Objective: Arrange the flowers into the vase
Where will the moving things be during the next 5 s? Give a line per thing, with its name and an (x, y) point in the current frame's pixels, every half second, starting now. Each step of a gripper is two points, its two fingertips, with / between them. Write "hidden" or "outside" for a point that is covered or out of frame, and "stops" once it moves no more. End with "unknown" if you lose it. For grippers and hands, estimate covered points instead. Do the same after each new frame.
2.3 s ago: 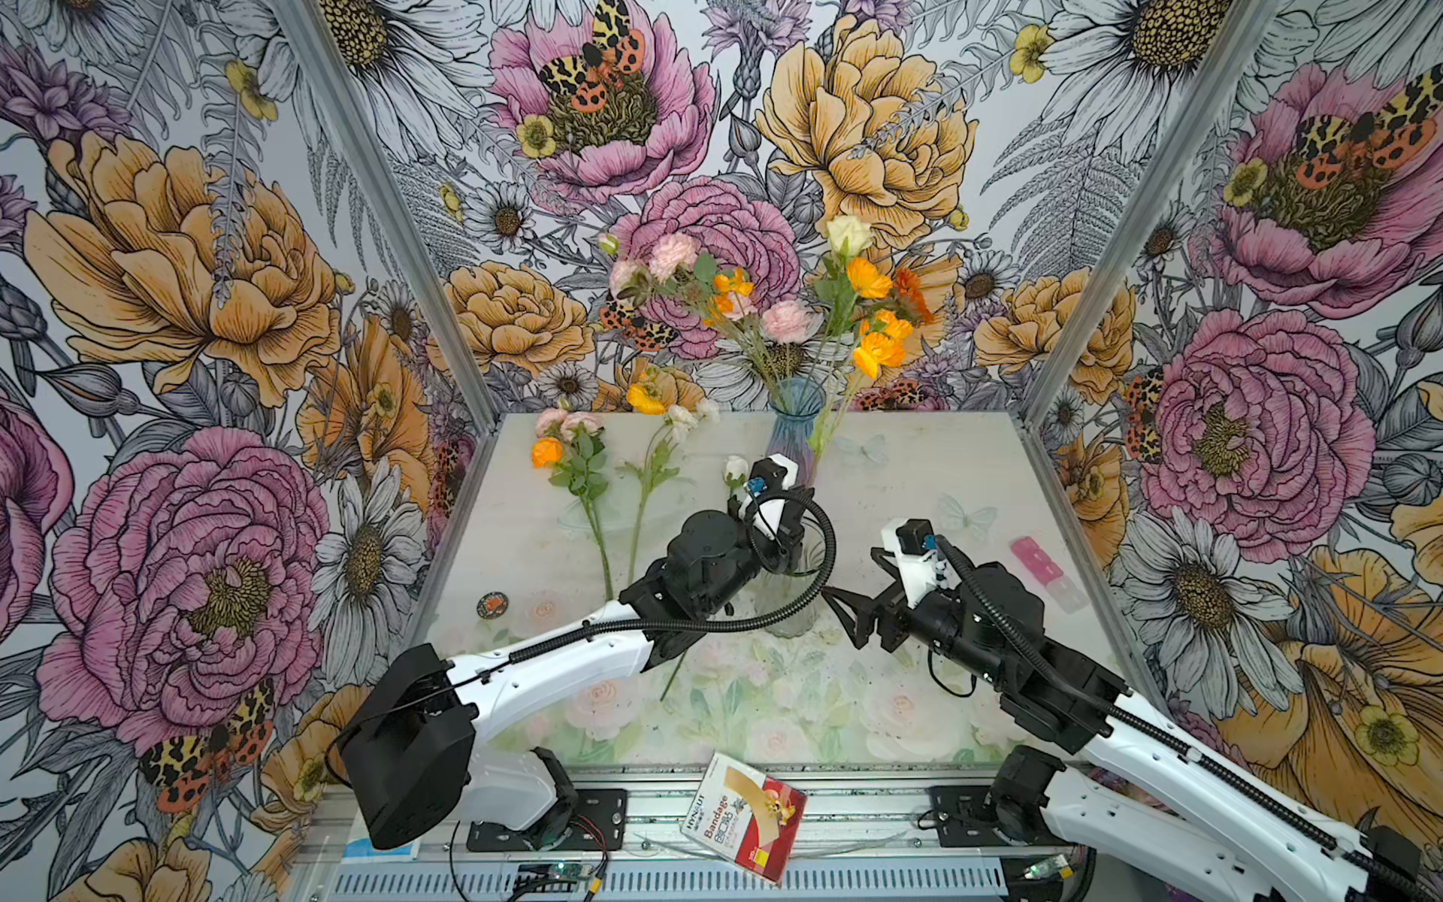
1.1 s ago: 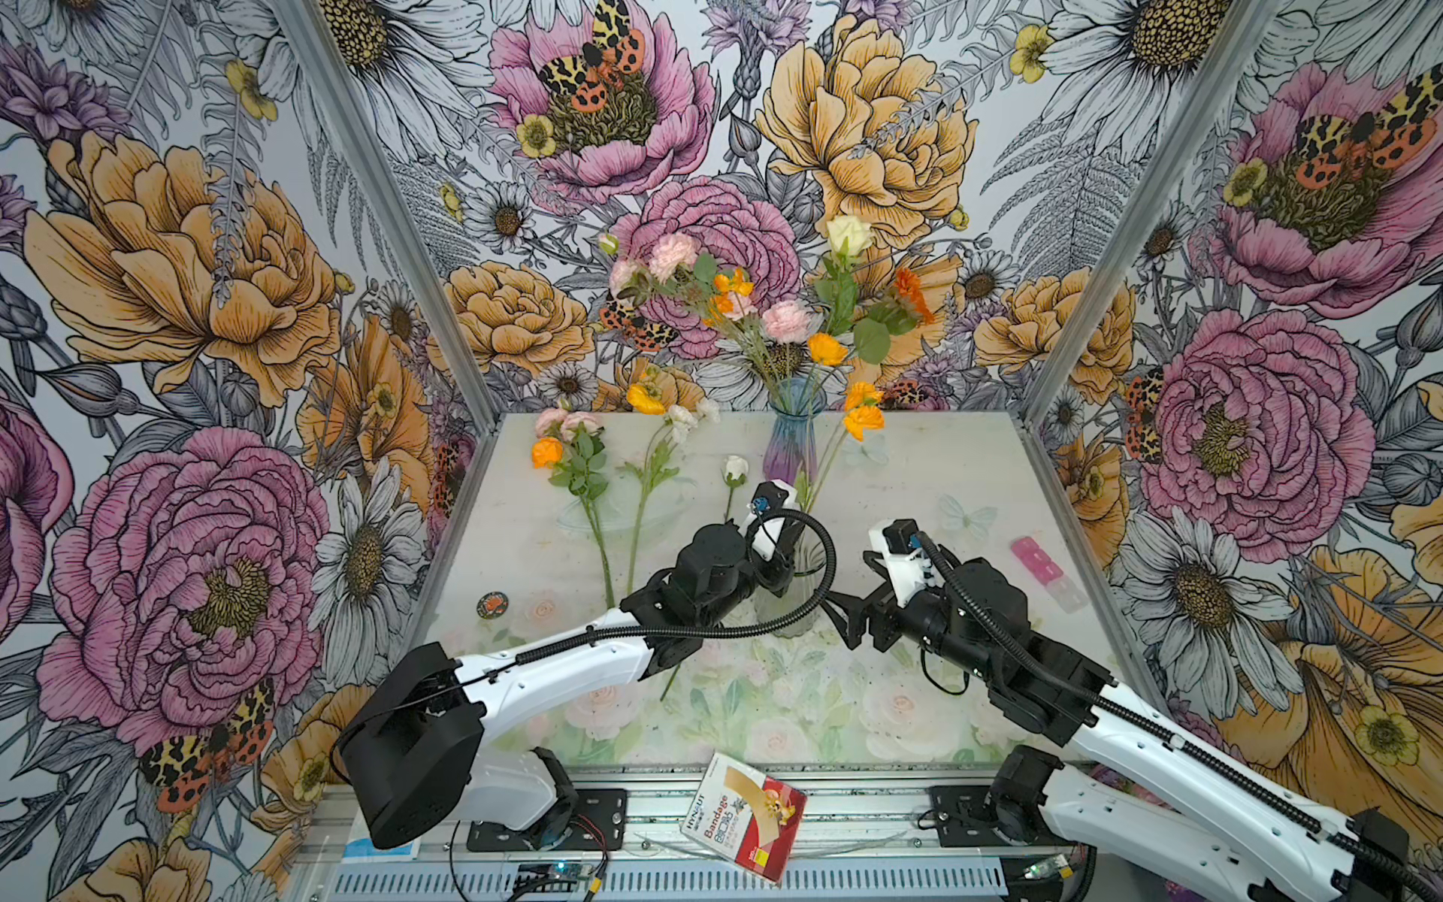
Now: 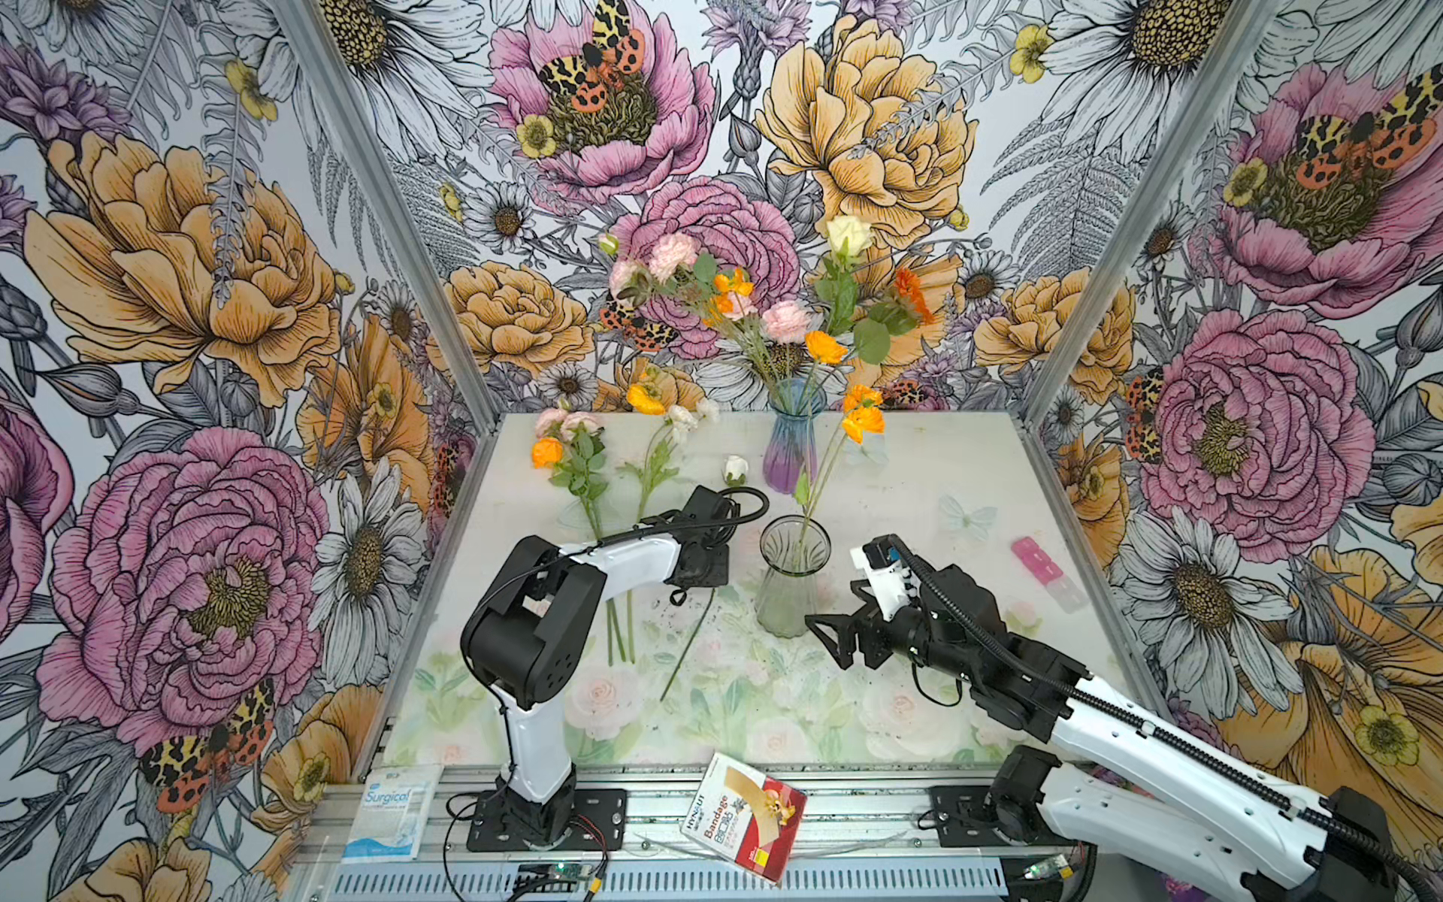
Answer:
white rose: (713, 568) (719, 571) (718, 571) (716, 571) (694, 538) (696, 459) (719, 369) (736, 359) (757, 413) (767, 456) (762, 480)
robot's left gripper: (702, 571)/(714, 571) (717, 562)/(730, 563) (720, 551)/(731, 552) (722, 550)/(724, 550) (696, 528)/(698, 528) (678, 481)/(680, 481) (725, 395)/(727, 395) (753, 364)/(755, 364) (787, 440)/(788, 440) (780, 481)/(782, 481) (773, 494)/(775, 494)

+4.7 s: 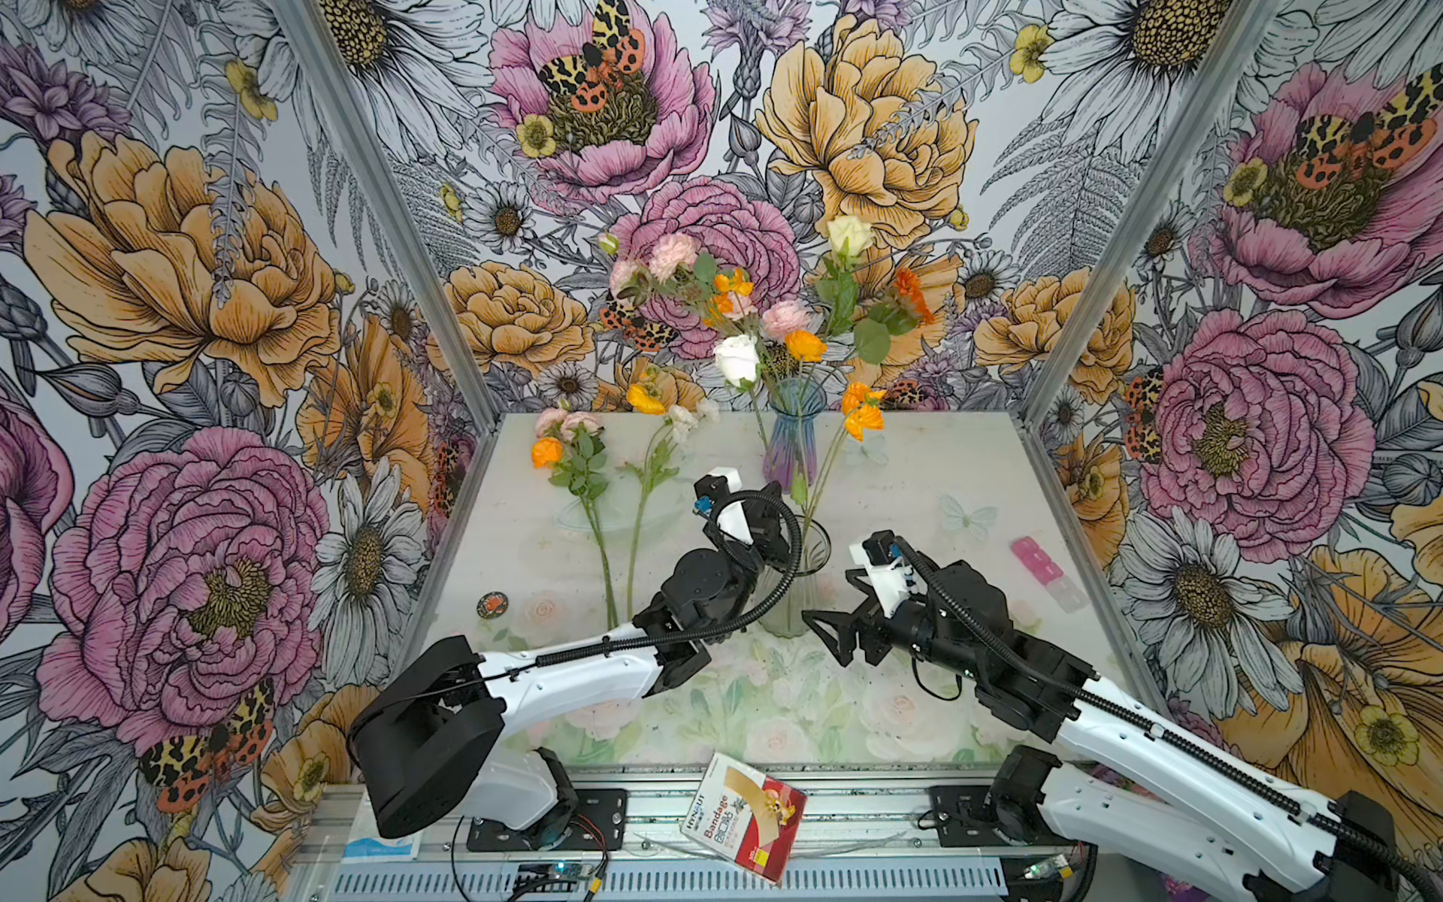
white poppy spray: (649, 498) (649, 498) (649, 498) (649, 498) (649, 499) (646, 500) (644, 505) (641, 501) (615, 468) (564, 396) (662, 284)
robot's left gripper: (777, 485)/(779, 485) (767, 497)/(779, 497) (728, 481)/(767, 485) (616, 511)/(647, 503) (623, 530)/(648, 523) (628, 520)/(646, 515) (635, 517)/(644, 515) (643, 523)/(647, 522) (605, 510)/(609, 509) (566, 463)/(570, 462) (668, 380)/(673, 380)
robot's right gripper: (803, 615)/(845, 577) (801, 614)/(842, 576) (799, 612)/(840, 573) (792, 616)/(832, 579) (768, 645)/(804, 607) (772, 641)/(810, 602) (772, 641)/(810, 601) (772, 641)/(810, 601) (766, 642)/(804, 602) (771, 632)/(809, 592) (800, 613)/(840, 576)

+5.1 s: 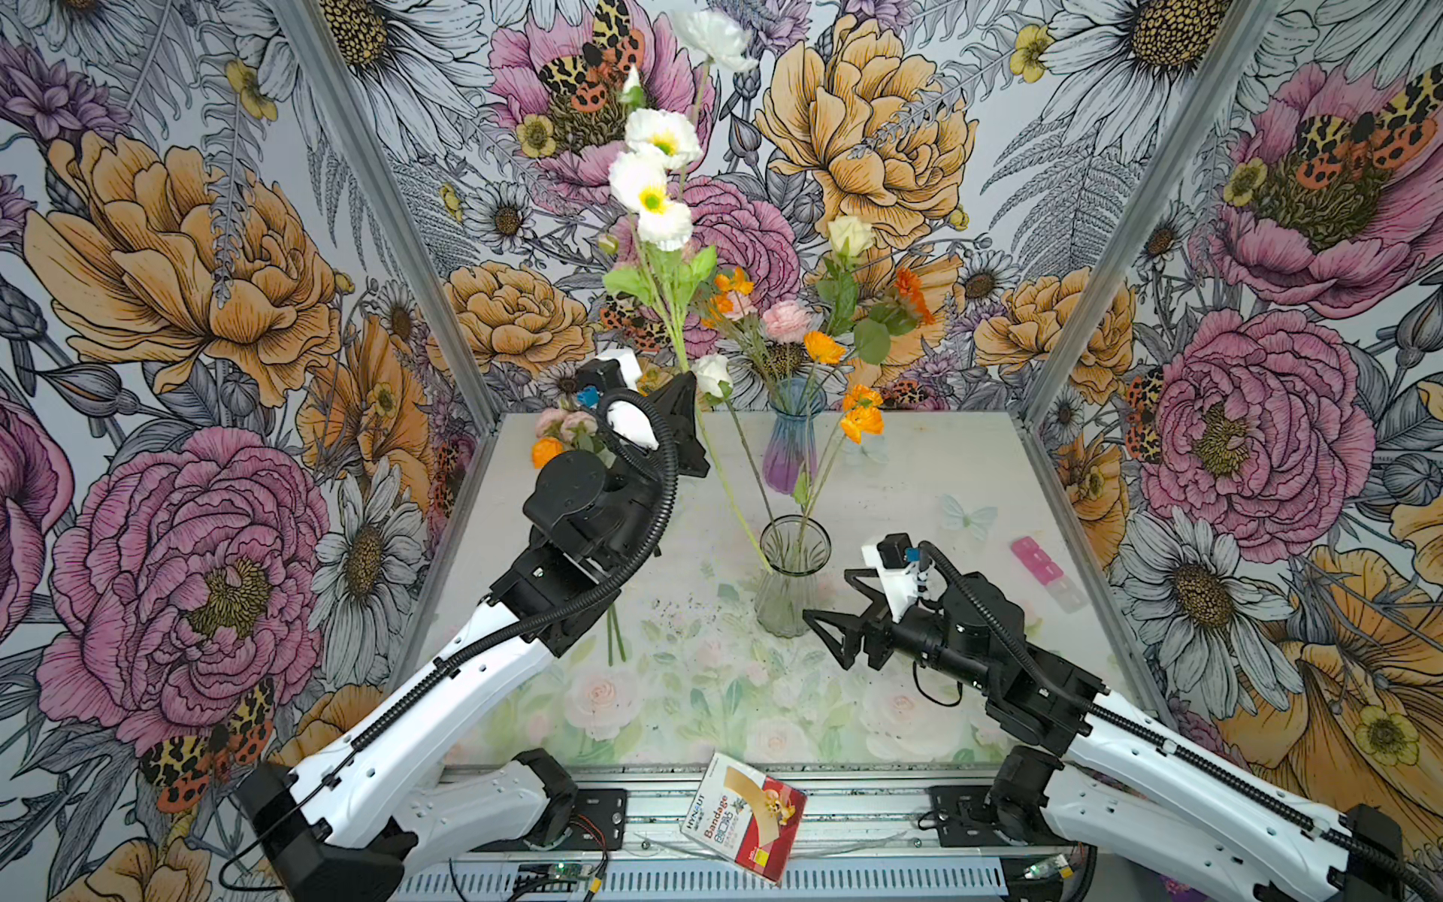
orange poppy stem: (825, 449) (825, 449) (825, 449) (825, 448) (824, 447) (807, 444) stops
white poppy spray: (679, 268) (787, 277) (806, 321) (826, 379) (842, 413) (852, 422) stops
robot's left gripper: (688, 376)/(691, 376) (759, 369)/(763, 370) (786, 398)/(790, 399) (790, 454)/(794, 455) (796, 486)/(801, 488) (785, 498)/(798, 503) (754, 492)/(786, 504) (566, 498)/(596, 486) (585, 536)/(597, 530) (594, 527)/(603, 523) (596, 523)/(605, 519)
robot's right gripper: (804, 613)/(844, 576) (812, 622)/(851, 585) (812, 618)/(853, 583) (808, 620)/(849, 586) (807, 621)/(848, 587) (802, 625)/(842, 590) (801, 624)/(840, 589) (776, 638)/(812, 595) (713, 658)/(750, 611) stops

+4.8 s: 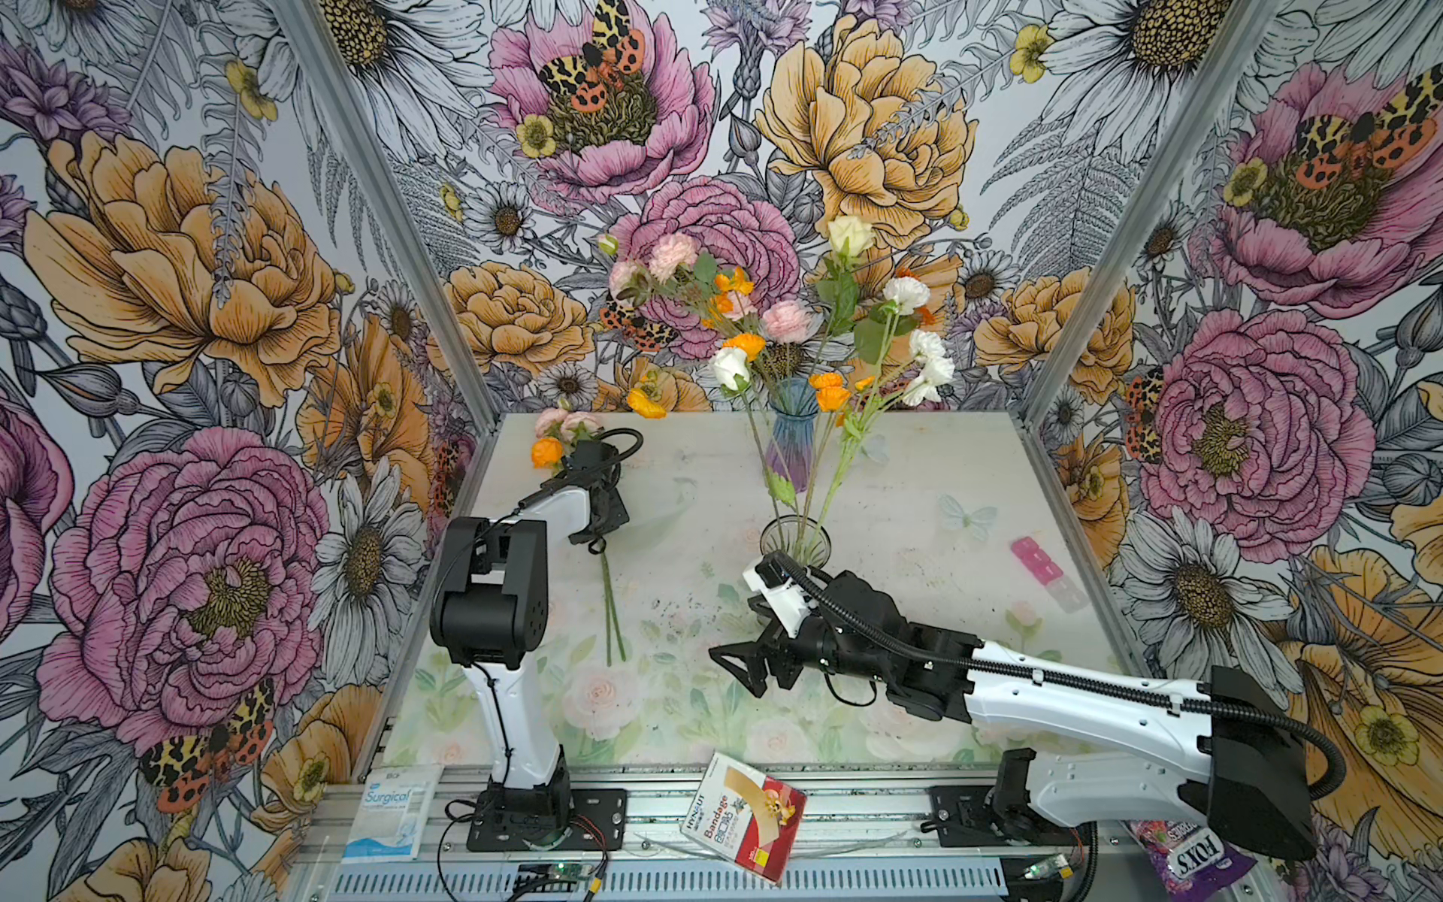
pink peony spray: (588, 501) (588, 501) (591, 501) (585, 461) (591, 397) (643, 265) (669, 240) (715, 304) (746, 383) (760, 431) (732, 446)
robot's left gripper: (595, 525)/(604, 521) (595, 527)/(605, 523) (604, 525)/(606, 524) (601, 493)/(603, 492) (616, 459)/(619, 458) (707, 403)/(710, 404) (751, 383)/(754, 384) (790, 434)/(793, 435) (791, 489)/(794, 489) (791, 515)/(800, 518) (772, 516)/(797, 520)
robot's right gripper: (711, 652)/(749, 605) (714, 652)/(751, 605) (715, 654)/(752, 607) (715, 652)/(753, 606) (731, 628)/(769, 584) (801, 599)/(843, 559) (817, 609)/(861, 571) (819, 608)/(863, 571) (814, 610)/(859, 573) stops

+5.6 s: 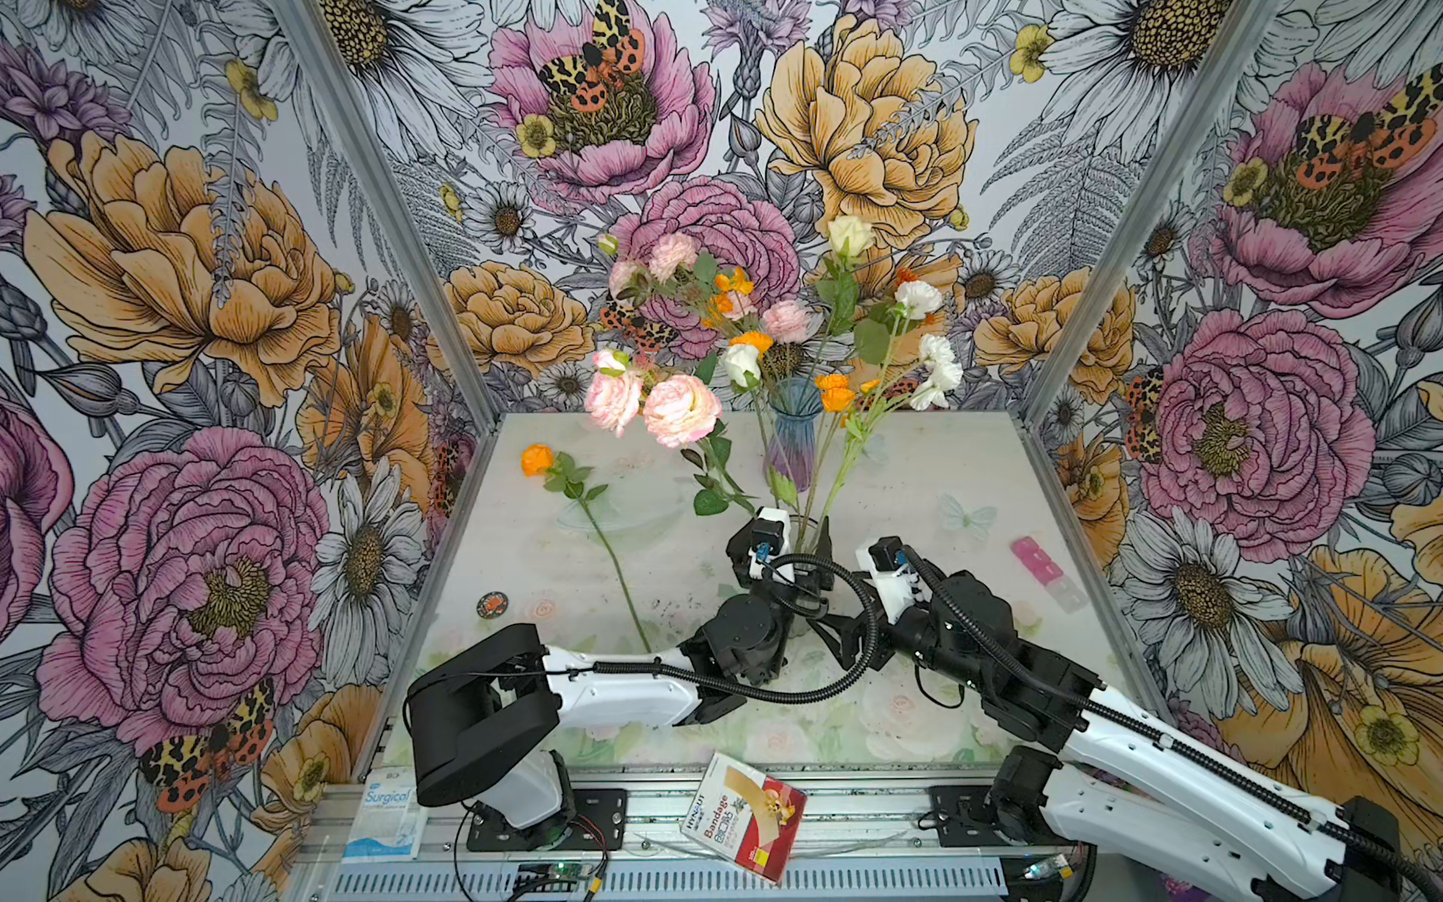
orange rose: (591, 523) (591, 523) (591, 523) (591, 523) (591, 523) (591, 523) (591, 524) (591, 525) (521, 498) (451, 470) (545, 448)
robot's left gripper: (766, 509)/(826, 519) (751, 491)/(817, 499) (750, 512)/(814, 528) (719, 546)/(779, 572) (587, 573)/(624, 559) (580, 544)/(601, 531) (591, 523)/(604, 515) (596, 524)/(599, 523) (571, 524)/(573, 523) (489, 520)/(492, 518) (595, 483)/(597, 484)
robot's right gripper: (807, 616)/(851, 578) (806, 615)/(850, 578) (803, 612)/(846, 575) (805, 612)/(848, 575) (766, 620)/(807, 571) (716, 683)/(754, 621) (718, 676)/(759, 617) (731, 672)/(772, 614) (736, 658)/(778, 603) (717, 645)/(755, 583) (684, 618)/(710, 560)

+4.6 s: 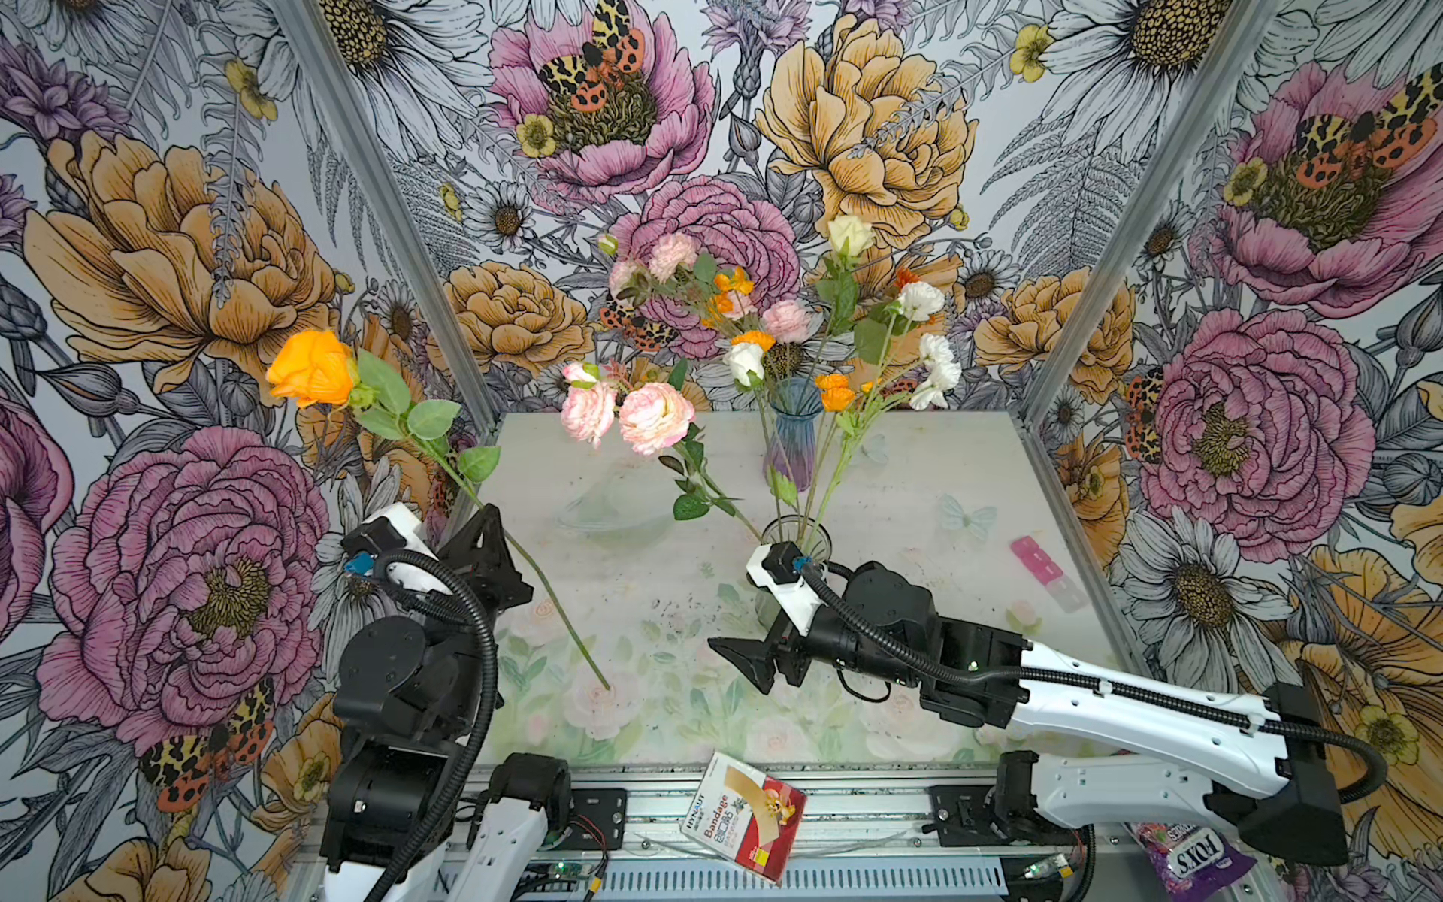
orange rose: (437, 465) (571, 444) (679, 427) (693, 419) (771, 400) (883, 382) (866, 398) (849, 414) (841, 451) (868, 510) (902, 537)
robot's left gripper: (493, 507)/(496, 506) (620, 491)/(622, 493) (701, 512)/(703, 514) (694, 502)/(702, 510) (664, 497)/(717, 567) (666, 506)/(717, 575) (664, 508)/(716, 575) (668, 507)/(721, 573) stops
robot's right gripper: (710, 643)/(747, 581) (675, 609)/(701, 551) (665, 570)/(677, 541) (675, 546)/(677, 542) (752, 528)/(754, 524) (841, 468)/(844, 465) (827, 464)/(830, 462) (824, 474)/(828, 472) (812, 528)/(815, 526) (799, 534)/(828, 511) (801, 560)/(853, 519)

